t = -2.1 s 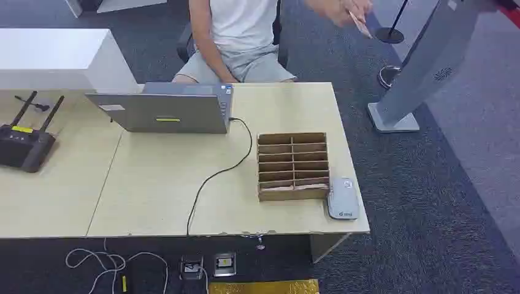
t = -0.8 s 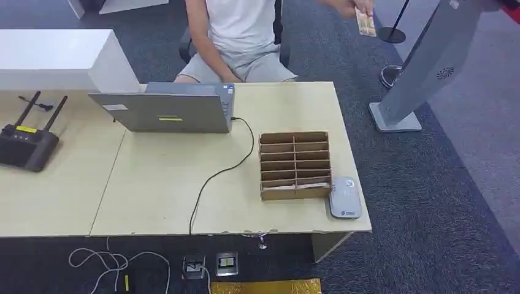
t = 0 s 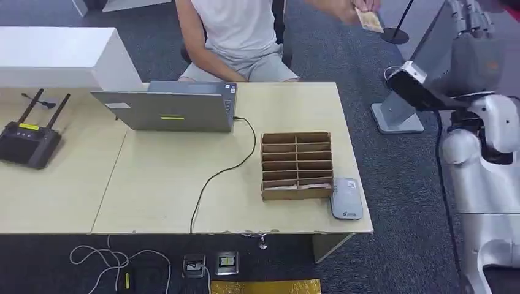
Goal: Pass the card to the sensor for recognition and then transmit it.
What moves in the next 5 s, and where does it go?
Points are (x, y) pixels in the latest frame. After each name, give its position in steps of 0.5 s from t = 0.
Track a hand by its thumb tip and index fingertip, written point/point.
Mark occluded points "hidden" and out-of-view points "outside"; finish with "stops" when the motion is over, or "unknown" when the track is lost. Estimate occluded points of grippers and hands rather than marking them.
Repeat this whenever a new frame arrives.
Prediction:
beige printed card: (370, 20) (344, 32) (335, 72) (325, 91) (330, 91) (337, 99) (361, 112) (371, 128) (366, 147) (361, 166) (352, 176)
robot hand: (414, 80)/(452, 0) (372, 80)/(392, 0) (343, 84)/(355, 15) (329, 101)/(334, 45) (329, 99)/(327, 80) (337, 105)/(334, 94) (360, 117)/(357, 107) (370, 134)/(365, 126) (365, 153)/(361, 145) (360, 173)/(356, 165) (351, 181)/(346, 173)
human hand on the right: (357, 19)/(366, 11) (327, 32)/(333, 21) (316, 64)/(325, 63) (307, 84)/(315, 86) (310, 92)/(316, 92) (309, 102)/(315, 99) (322, 109)/(334, 111) (327, 111)/(343, 113) (325, 108)/(342, 112) stops

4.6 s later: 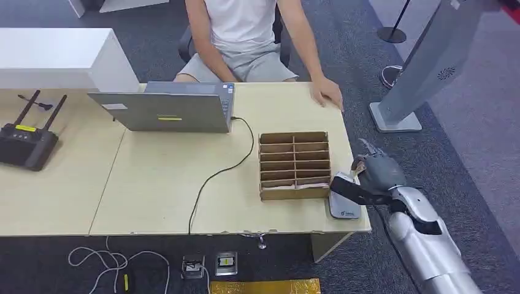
beige printed card: (358, 170) (351, 176) (344, 183) (344, 181) (360, 159) (358, 106) (343, 65) (327, 70) (325, 86) (326, 104) (325, 101)
robot hand: (357, 175)/(353, 168) (350, 182)/(345, 174) (343, 188)/(338, 180) (342, 186)/(337, 178) (359, 164)/(355, 156) (357, 112)/(352, 102) (341, 72)/(336, 61) (325, 78)/(321, 61) (323, 86)/(324, 49) (323, 86)/(335, 29) (329, 94)/(354, 36)
human hand on the right: (323, 106)/(342, 110) (323, 106)/(342, 110) (323, 106)/(341, 110) (323, 106)/(341, 110) (323, 106)/(341, 110) (331, 81)/(346, 79) (331, 60)/(344, 52) (319, 67)/(330, 62) (320, 82)/(332, 81) (325, 97)/(338, 96) (323, 96)/(340, 97)

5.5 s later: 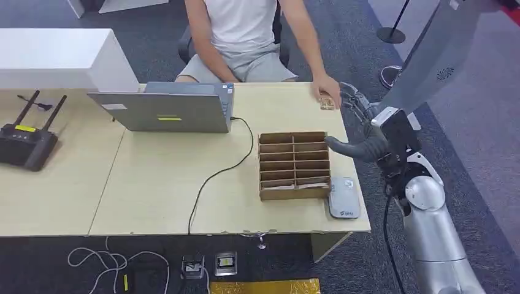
white card: (312, 188) (312, 188) (312, 188) (312, 188) (312, 188) (312, 188) (312, 188) (312, 187) (312, 185) (312, 183) (322, 161)
robot hand: (326, 139)/(339, 84) (332, 161)/(341, 105) (338, 192)/(342, 145) (327, 202)/(342, 158) (314, 206)/(328, 159) (312, 205)/(326, 158) (310, 204)/(323, 157) (310, 201)/(320, 161) (311, 195)/(317, 168) (312, 190)/(314, 175) (321, 166)/(322, 155)

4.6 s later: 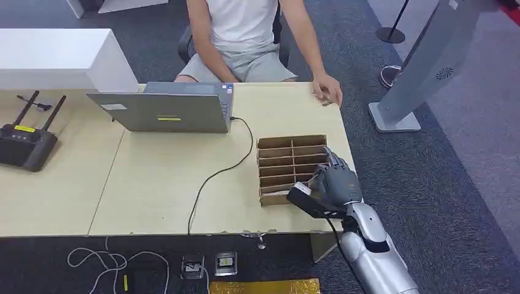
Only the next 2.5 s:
white card: (312, 183) (324, 155) (333, 133) (338, 88) (341, 57) (340, 58)
robot hand: (312, 188)/(314, 176) (323, 161)/(324, 149) (331, 138)/(332, 126) (336, 94)/(336, 82) (339, 65)/(340, 52) (339, 67)/(340, 54)
human hand on the right: (321, 97)/(334, 102) (320, 96)/(335, 102) (320, 91)/(339, 98) (323, 87)/(342, 87) (329, 75)/(344, 74) (336, 62)/(347, 65)

